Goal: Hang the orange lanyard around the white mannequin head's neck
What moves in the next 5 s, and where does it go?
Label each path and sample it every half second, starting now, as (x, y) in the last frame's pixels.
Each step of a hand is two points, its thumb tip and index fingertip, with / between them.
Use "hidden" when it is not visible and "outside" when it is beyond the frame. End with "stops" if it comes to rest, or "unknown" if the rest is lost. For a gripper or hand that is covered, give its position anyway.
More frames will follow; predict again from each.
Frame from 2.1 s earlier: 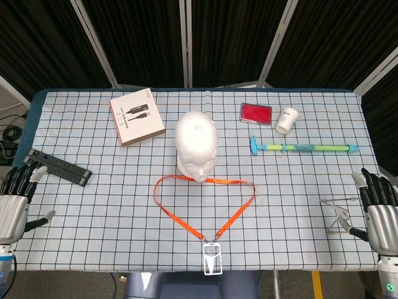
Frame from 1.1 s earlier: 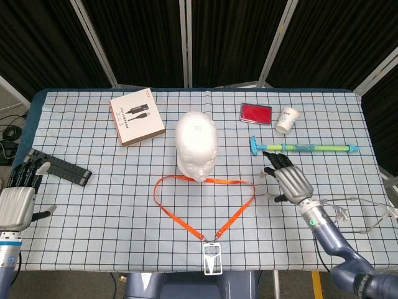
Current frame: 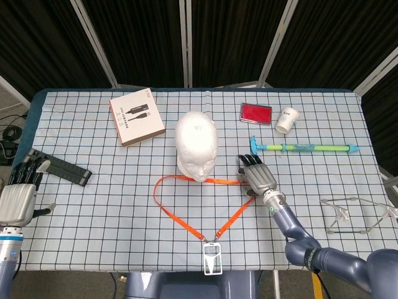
orange lanyard with badge holder: (205, 220) (205, 221) (205, 221) (205, 222) (205, 222) (205, 222) (205, 222) (205, 223) (202, 222) (197, 209) (196, 177)
left robot hand: (55, 204)/(49, 161) (56, 205)/(51, 162) (84, 196)/(85, 160) (128, 182)/(137, 158) (156, 177)/(163, 166) (165, 179)/(170, 173) (169, 180)/(172, 177) (169, 179)/(171, 178) (153, 178)/(156, 178) (149, 166)/(152, 165) (146, 144)/(149, 143)
right robot hand: (241, 186)/(240, 181) (244, 186)/(242, 183) (243, 186)/(241, 184) (241, 187)/(239, 185) (241, 187)/(240, 185) (241, 186)/(240, 184) (241, 186)/(240, 184) (242, 186)/(241, 184) (242, 185)/(241, 183) (238, 171)/(238, 168) (242, 146)/(243, 144)

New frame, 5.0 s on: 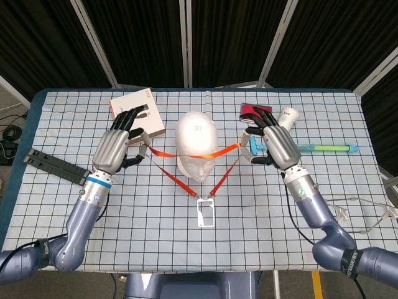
orange lanyard with badge holder: (197, 179) (194, 158) (189, 153) (181, 159) (181, 159) (181, 159) (181, 159) (181, 159) (181, 159) (181, 163) (182, 171)
left robot hand: (146, 145)/(149, 145) (146, 126)/(149, 125) (151, 119)/(153, 117) (152, 131)/(147, 92) (118, 141)/(113, 97) (79, 178)/(73, 133) (63, 193)/(55, 148) stops
right robot hand: (242, 148)/(243, 145) (251, 124)/(251, 121) (255, 114)/(255, 112) (261, 118)/(261, 99) (284, 133)/(276, 121) (274, 178)/(257, 174) (230, 204)/(215, 200) (216, 210)/(202, 206) (214, 213)/(201, 210) (217, 217)/(205, 217) (222, 224)/(210, 224)

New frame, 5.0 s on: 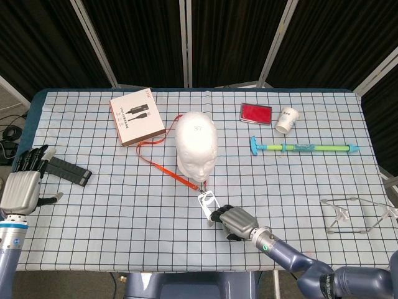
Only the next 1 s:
orange lanyard with badge holder: (182, 171) (185, 181) (185, 181)
right robot hand: (223, 225)/(210, 225) (226, 237)/(215, 237) (226, 244)/(211, 244)

